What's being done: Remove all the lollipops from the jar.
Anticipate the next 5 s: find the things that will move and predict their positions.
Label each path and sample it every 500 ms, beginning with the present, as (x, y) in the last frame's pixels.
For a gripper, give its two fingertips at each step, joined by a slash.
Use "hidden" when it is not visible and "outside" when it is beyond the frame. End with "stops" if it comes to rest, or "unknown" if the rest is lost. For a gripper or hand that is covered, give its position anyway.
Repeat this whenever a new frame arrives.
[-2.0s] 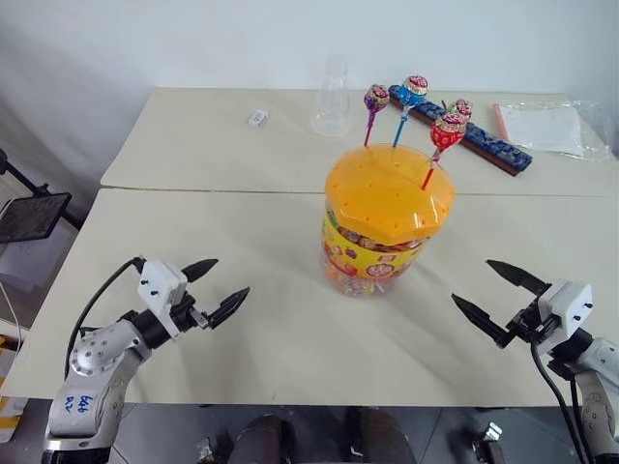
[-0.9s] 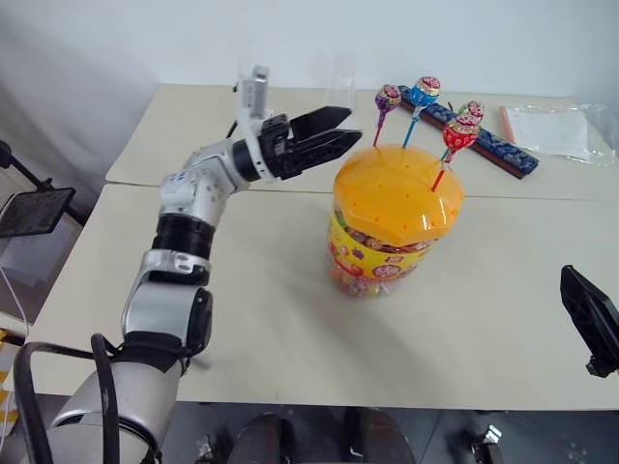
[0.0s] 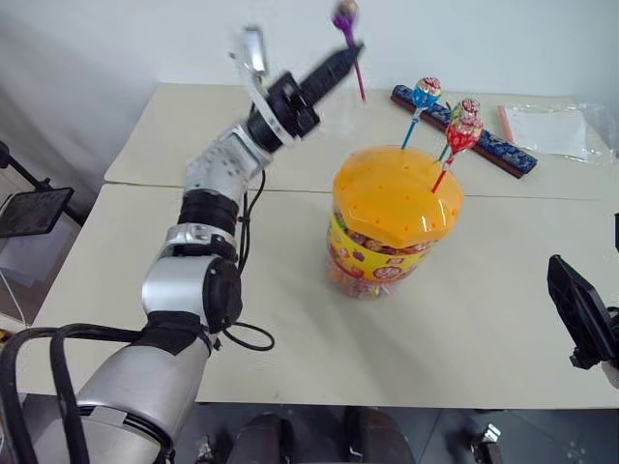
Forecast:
purple lollipop: (349, 42) (177, 231) (191, 241) (225, 248) stops
blue lollipop: (423, 106) (438, 109) (431, 108) (427, 107) (427, 107) (376, 127) (243, 180) (175, 279) (192, 272) (218, 268) (216, 269)
green lollipop: (460, 124) (477, 130) (471, 128) (468, 128) (468, 128) (470, 128) (468, 128) (468, 128) (466, 127) stops
red lollipop: (458, 149) (476, 156) (466, 151) (462, 150) (462, 150) (467, 152) (466, 151) (463, 150) (459, 149) (457, 149) (454, 148)
left gripper: (360, 44)/(364, 45) (179, 232)/(182, 236) (179, 206)/(189, 227) (254, 144)/(263, 173) (389, 115)/(395, 133) (368, 136)/(371, 141) (239, 185)/(242, 189) (177, 283)/(180, 286) (161, 246)/(173, 263) (200, 201)/(208, 224) (229, 187)/(233, 210)
right gripper: (617, 215)/(553, 255) (452, 281)/(446, 368) (534, 267)/(500, 328) (607, 252)/(555, 296) (617, 245)/(565, 286) (582, 246)/(538, 298) (490, 253)/(472, 334) (474, 271)/(474, 352) (497, 231)/(481, 295) (488, 171)/(462, 218) (471, 141)/(444, 176)

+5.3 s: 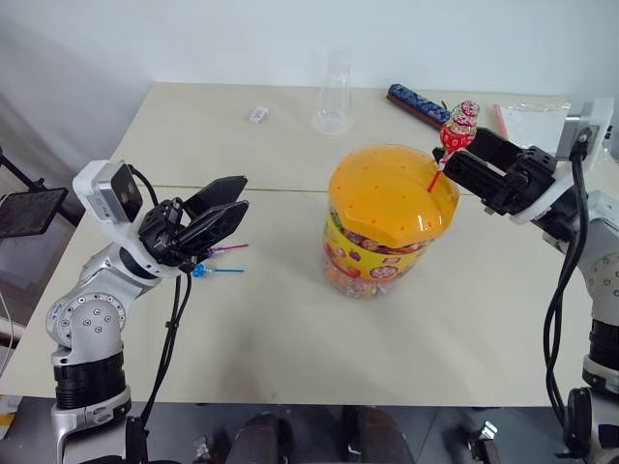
green lollipop: (460, 125) (495, 189) (539, 270) (554, 317) (552, 322) (553, 323) (552, 322) (551, 321) (552, 322) (550, 319) (548, 318)
red lollipop: (453, 148) (456, 149) (461, 149) (456, 149) (460, 150) (466, 152) (461, 150) (459, 149) (488, 174) (552, 238) (578, 292)
left gripper: (247, 178)/(249, 202) (262, 195)/(262, 223) (280, 217)/(277, 251) (282, 222)/(281, 258) (262, 201)/(262, 229) (264, 200)/(266, 227) (267, 199)/(269, 227) (264, 203)/(264, 231) (272, 215)/(271, 245) (295, 234)/(292, 271) (311, 247)/(306, 288)
right gripper: (460, 124)/(433, 151) (484, 198)/(474, 209) (534, 277)/(529, 283) (562, 307)/(548, 318) (491, 224)/(477, 262) (436, 194)/(429, 215) (461, 171)/(448, 193) (463, 158)/(447, 188) (470, 189)/(463, 203) (543, 251)/(539, 259) (576, 304)/(574, 307)

